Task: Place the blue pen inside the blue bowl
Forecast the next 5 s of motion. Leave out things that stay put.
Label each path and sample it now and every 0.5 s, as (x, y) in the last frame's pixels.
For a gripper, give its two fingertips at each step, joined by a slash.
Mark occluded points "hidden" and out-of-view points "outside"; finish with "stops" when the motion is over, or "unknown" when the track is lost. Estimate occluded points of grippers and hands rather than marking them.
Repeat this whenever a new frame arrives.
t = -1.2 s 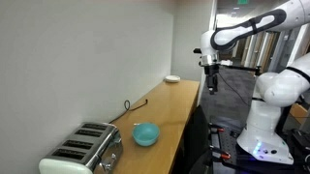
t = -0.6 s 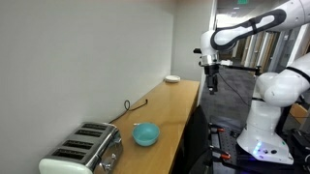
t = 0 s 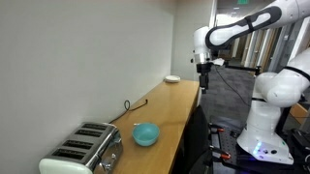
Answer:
gripper: (206, 90)/(204, 94) (177, 92)/(175, 97) (161, 98)/(161, 103) (158, 99)/(158, 104) (154, 99)/(154, 105) (149, 105)/(151, 111) (147, 110)/(149, 117) (150, 118)/(153, 125) (153, 122)/(155, 128) (150, 119)/(153, 126) (144, 114)/(147, 121)

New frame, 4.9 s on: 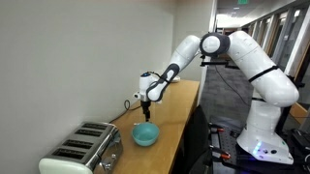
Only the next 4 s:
blue and white pen: (142, 124) (142, 124) (142, 124) (142, 124) (143, 124) (144, 121) (144, 118) (143, 117) (142, 124)
gripper: (144, 114)/(147, 121) (145, 115)/(147, 122) (143, 116)/(145, 122) (143, 119)/(145, 125) (144, 122)/(145, 124) (145, 122)/(146, 123) (146, 115)/(147, 116) (144, 117)/(145, 118) (144, 124)/(145, 125)

